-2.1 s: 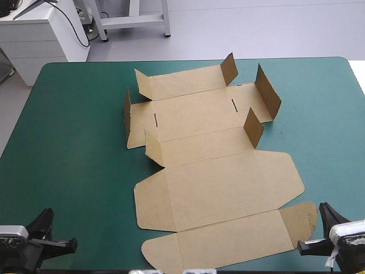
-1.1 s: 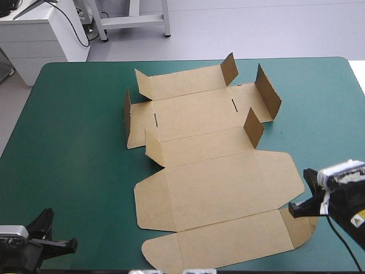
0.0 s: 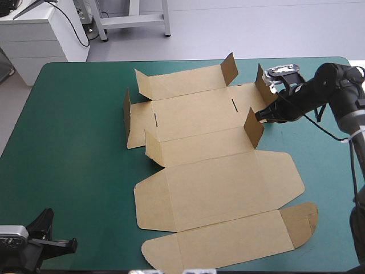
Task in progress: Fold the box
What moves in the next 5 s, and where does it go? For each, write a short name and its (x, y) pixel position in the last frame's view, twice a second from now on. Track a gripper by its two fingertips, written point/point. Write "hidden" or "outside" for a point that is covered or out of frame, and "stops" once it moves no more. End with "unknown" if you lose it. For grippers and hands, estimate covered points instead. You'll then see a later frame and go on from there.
brown cardboard box: (214, 167) (214, 167) (214, 167) (215, 167) (231, 164) (205, 166) (198, 174) stops
left gripper: (50, 210)/(75, 243) (50, 210)/(75, 243) (50, 210)/(75, 243) (50, 210)/(75, 243) (50, 210)/(75, 243) (50, 210)/(75, 243) (50, 210)/(75, 243) (49, 209)/(75, 243) (50, 201)/(75, 233) (51, 172)/(76, 194) (62, 159)/(83, 165)
right gripper: (257, 117)/(274, 117) (250, 125)/(269, 121) (243, 134)/(264, 126) (250, 131)/(255, 129) (245, 116)/(249, 113) (208, 117)/(209, 112) (202, 123)/(203, 118) (202, 119)/(205, 111) (208, 104)/(218, 91) (232, 112)/(247, 106) (250, 130)/(268, 124)

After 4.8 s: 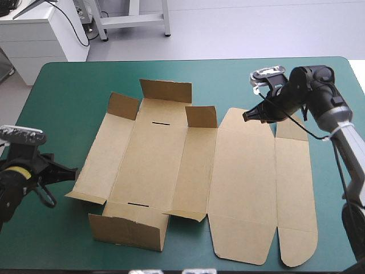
brown cardboard box: (198, 176) (198, 176) (198, 176) (199, 176) (199, 176) (199, 176) (198, 174) (202, 168) (189, 174) (188, 175) (187, 176)
left gripper: (52, 155)/(77, 172) (74, 164)/(89, 156) (74, 164)/(77, 147) (83, 164)/(92, 153) (93, 164)/(107, 158) (100, 165)/(113, 162) (102, 163)/(107, 162) (120, 132)/(124, 131) (143, 108)/(147, 106) (156, 94)/(158, 90) (157, 95)/(158, 90)
right gripper: (245, 117)/(264, 114) (258, 146)/(275, 137) (277, 172)/(292, 153) (279, 175)/(295, 156) (281, 177)/(298, 159) (282, 178)/(299, 160) (282, 177)/(299, 159) (282, 177)/(299, 159) (282, 178)/(299, 160) (282, 179)/(299, 162) (281, 171)/(299, 157)

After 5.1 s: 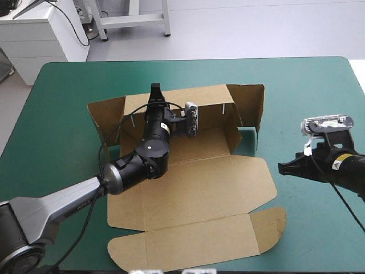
brown cardboard box: (186, 177) (191, 179) (191, 179) (191, 179) (190, 180) (189, 180) (188, 180) (188, 180) (190, 181) stops
left gripper: (156, 97)/(156, 92) (166, 107)/(167, 102) (165, 107)/(166, 102) (165, 107)/(166, 102) (166, 107)/(166, 102) (166, 107)/(166, 102) (166, 107)/(167, 102) (168, 108)/(168, 103) stops
right gripper: (280, 168)/(298, 154) (274, 127)/(294, 119) (258, 89)/(278, 87) (250, 89)/(268, 91) (255, 103)/(268, 108) (257, 127)/(271, 128) (244, 148)/(254, 158) (235, 149)/(246, 157) (229, 136)/(239, 137) (230, 131)/(239, 128) (231, 129)/(240, 126)

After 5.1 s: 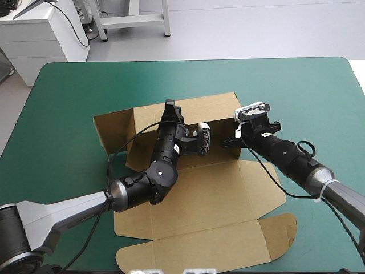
brown cardboard box: (190, 184) (194, 182) (197, 179) (200, 178) (201, 179) (204, 182) (210, 188) (212, 186) (210, 178) stops
left gripper: (170, 109)/(171, 104) (181, 121)/(187, 112) (190, 150)/(196, 142) (166, 185)/(168, 136) (110, 159)/(113, 115) (66, 125)/(69, 114) (58, 128)/(58, 121) (59, 126)/(58, 119) stops
right gripper: (232, 128)/(240, 126) (233, 120)/(240, 118) (235, 114)/(241, 113) (238, 113)/(244, 113) (239, 114)/(245, 113) (243, 116)/(249, 115) (249, 122)/(255, 121) (250, 122)/(256, 121) (245, 114)/(253, 113) (238, 116)/(260, 117) (240, 132)/(259, 132)

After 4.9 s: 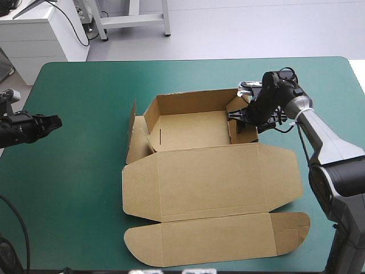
brown cardboard box: (210, 178) (211, 181) (204, 161) (204, 153) (208, 152) (213, 152) (215, 151) (216, 150) (215, 150) (216, 152) (224, 155)
left gripper: (61, 124)/(59, 117) (62, 126)/(59, 118) (60, 123)/(57, 115) (72, 121)/(70, 113) (94, 121)/(93, 112) (117, 122)/(116, 112) (132, 119)/(133, 112) (136, 111)/(141, 103) (138, 113)/(145, 105) (146, 120)/(156, 113) (151, 126)/(161, 120)
right gripper: (239, 132)/(261, 132) (245, 134)/(251, 131) (245, 109)/(252, 107) (247, 98)/(254, 96) (250, 97)/(257, 96) (252, 96)/(259, 95) (253, 96)/(260, 95) (253, 96)/(260, 95) (245, 97)/(253, 95) (240, 97)/(247, 96) (237, 95)/(245, 94)

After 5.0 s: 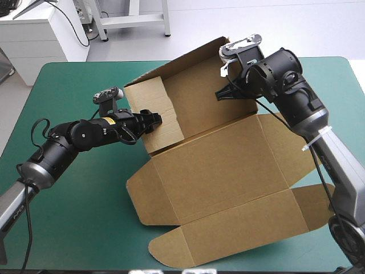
brown cardboard box: (224, 155) (221, 147) (222, 141) (206, 149) (198, 171) (200, 178) (199, 178) (199, 177) (198, 176) (205, 176) (215, 175)
left gripper: (151, 126)/(161, 120) (151, 123)/(161, 117) (143, 120)/(151, 115) (140, 115)/(147, 113) (147, 123)/(153, 123) (153, 130)/(158, 130) (150, 124)/(158, 124) (144, 107)/(160, 108) (120, 117)/(144, 122) (101, 153)/(123, 168) (93, 196)/(105, 222)
right gripper: (237, 95)/(245, 94) (235, 88)/(243, 87) (241, 86)/(248, 84) (244, 101)/(251, 100) (245, 129)/(251, 128) (248, 137)/(254, 136) (245, 135)/(255, 134) (240, 125)/(260, 125) (239, 122)/(262, 122) (244, 122)/(262, 121) (252, 121)/(261, 119)

